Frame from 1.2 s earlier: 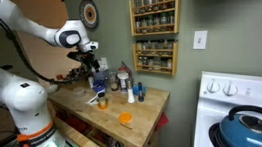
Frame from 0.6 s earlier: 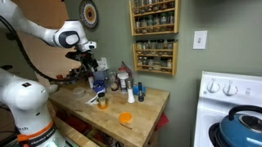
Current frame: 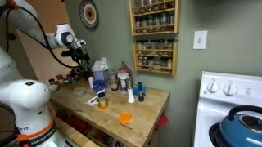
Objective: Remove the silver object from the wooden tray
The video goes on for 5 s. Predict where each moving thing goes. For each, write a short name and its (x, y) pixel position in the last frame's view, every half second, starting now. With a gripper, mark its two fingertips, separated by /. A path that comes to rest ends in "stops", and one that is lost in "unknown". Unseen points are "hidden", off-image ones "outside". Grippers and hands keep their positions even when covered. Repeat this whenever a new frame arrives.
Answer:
silver cylindrical grinder: (86, 73) (86, 73) (86, 73) (86, 73) (86, 73) (86, 73) (86, 73) (86, 73) (86, 73) (83, 71) (80, 69)
gripper: (89, 64)/(80, 65) (90, 64)/(82, 64) (79, 60)/(70, 62) (83, 63)/(75, 65) (85, 63)/(77, 65) (88, 63)/(80, 65) (88, 65)/(80, 67) (89, 66)/(81, 68) (88, 67)/(82, 68) (86, 65)/(80, 66) (82, 62)/(75, 62)

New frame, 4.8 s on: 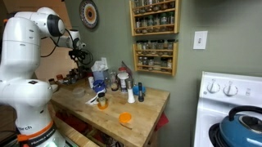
silver cylindrical grinder: (81, 70) (79, 69) (77, 68) (85, 65) (92, 68) (94, 70) (99, 70) (103, 74) (104, 75) (105, 76) (106, 77)
gripper: (83, 62)/(76, 62) (82, 64)/(75, 64) (78, 58)/(71, 58) (86, 56)/(79, 56) (94, 58)/(88, 58) (96, 60)/(90, 60) (100, 60)/(94, 60) (104, 64)/(98, 64) (106, 66)/(101, 66) (107, 69)/(102, 69) (106, 65)/(100, 64)

